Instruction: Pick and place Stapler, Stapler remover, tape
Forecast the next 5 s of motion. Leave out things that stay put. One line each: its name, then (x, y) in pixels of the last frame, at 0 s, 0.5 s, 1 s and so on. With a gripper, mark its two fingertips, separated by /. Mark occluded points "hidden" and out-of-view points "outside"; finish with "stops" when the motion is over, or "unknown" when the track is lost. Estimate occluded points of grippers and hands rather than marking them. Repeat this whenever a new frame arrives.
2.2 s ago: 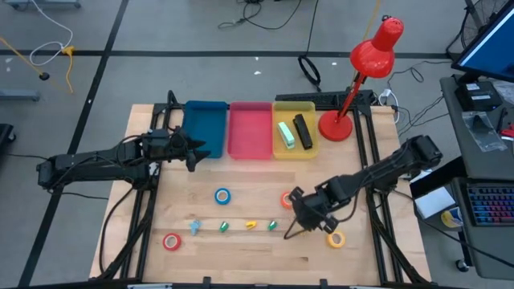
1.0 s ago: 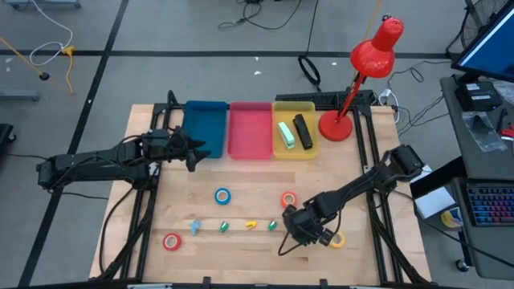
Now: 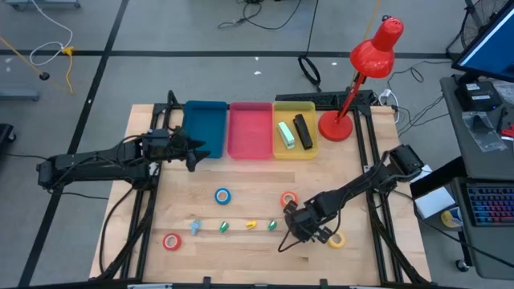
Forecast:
robot's left gripper: (206, 143)/(212, 152) (207, 143)/(212, 152) (205, 141)/(211, 149) (204, 139)/(211, 146) (204, 140)/(211, 146) (204, 140)/(211, 146) (205, 140)/(211, 147) (205, 141)/(211, 148) (207, 146)/(212, 154) (209, 157)/(212, 167) (209, 159)/(212, 169)
robot's right gripper: (303, 228)/(300, 225) (296, 206)/(295, 202) (285, 124)/(286, 120) (285, 115)/(287, 113) (284, 124)/(286, 122) (286, 123)/(289, 119) (283, 120)/(287, 116) (292, 142)/(294, 136) (311, 152)/(314, 147) (307, 166)/(308, 163) (311, 168)/(310, 165)

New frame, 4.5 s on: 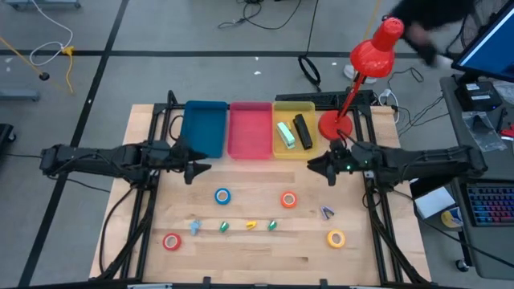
robot's left gripper: (209, 157)/(212, 167) (209, 159)/(212, 169) (209, 160)/(212, 169) (209, 160)/(212, 169) (209, 160)/(212, 169) (213, 165)/(212, 178) (212, 171)/(209, 185) (210, 177)/(206, 190) stops
robot's right gripper: (307, 166)/(308, 163) (311, 168)/(310, 165) (305, 198)/(301, 191) (291, 227)/(287, 221) (282, 238)/(278, 232) (280, 232)/(276, 226) (279, 229)/(273, 219) (278, 229)/(272, 220) (274, 228)/(268, 218) (272, 232)/(266, 223) (272, 229)/(269, 225)

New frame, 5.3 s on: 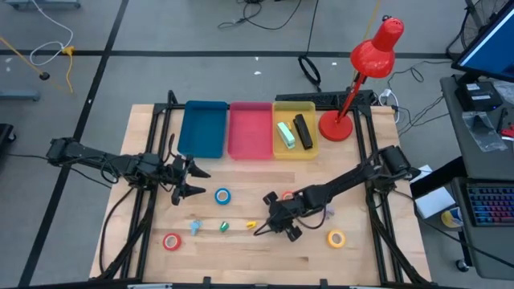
green staple remover: hidden (266, 176) hidden hidden hidden hidden (288, 127) stops
robot's right gripper: (270, 225)/(268, 222) (266, 159)/(266, 155) (285, 124)/(287, 122) (281, 122)/(284, 120) (283, 123)/(287, 119) (282, 120)/(286, 115) (266, 156)/(266, 148) (260, 211)/(256, 203) (256, 224)/(252, 216) (253, 229)/(248, 218) (254, 230)/(249, 218)

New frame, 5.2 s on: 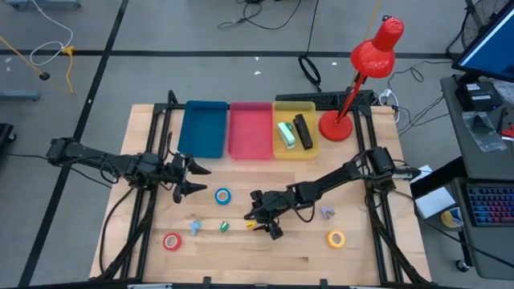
yellow staple remover: (251, 225) (251, 225) (251, 224) (250, 222) (249, 206) (258, 151) (271, 114) hidden hidden hidden hidden
robot's right gripper: (252, 230)/(247, 219) (252, 231)/(247, 220) (252, 229)/(248, 221) (250, 226)/(249, 221) (245, 214)/(244, 210) (259, 144)/(260, 141) (278, 108)/(281, 106) (284, 114)/(287, 112) (287, 117)/(289, 115) stops

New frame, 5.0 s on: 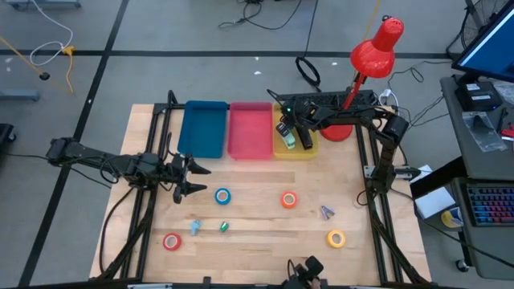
robot's left gripper: (211, 174)/(208, 187) (211, 174)/(208, 187) (211, 173)/(207, 186) (211, 167)/(206, 180) (230, 182)/(228, 195) (233, 220)/(238, 230) (223, 229)/(229, 240) (223, 221)/(231, 231) (228, 224)/(235, 234) (217, 220)/(228, 228) (219, 225)/(229, 233)
robot's right gripper: (285, 118)/(289, 114) (273, 120)/(276, 116) (294, 138)/(294, 138) (318, 146)/(318, 146) (328, 148)/(328, 148) stops

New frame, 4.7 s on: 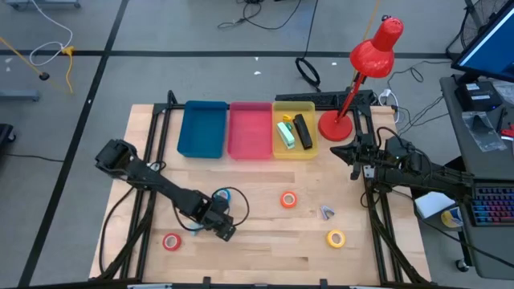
green staple remover: hidden hidden hidden hidden hidden hidden (261, 189) (266, 167) (265, 165) stops
robot's left gripper: (215, 224)/(226, 231) (218, 226)/(228, 234) (218, 225)/(228, 234) (218, 224)/(228, 233) (219, 225)/(224, 229) (234, 225)/(236, 227) (264, 189)/(265, 191) (268, 166)/(269, 168) stops
robot's right gripper: (330, 150)/(330, 150) (330, 150)/(330, 150) (330, 150)/(330, 150) (330, 150)/(330, 150) (330, 150)/(330, 150) (330, 150)/(330, 149) (307, 167)/(306, 166) (285, 165)/(282, 156) (269, 157)/(267, 147) (270, 154)/(268, 145) (272, 159)/(270, 150)

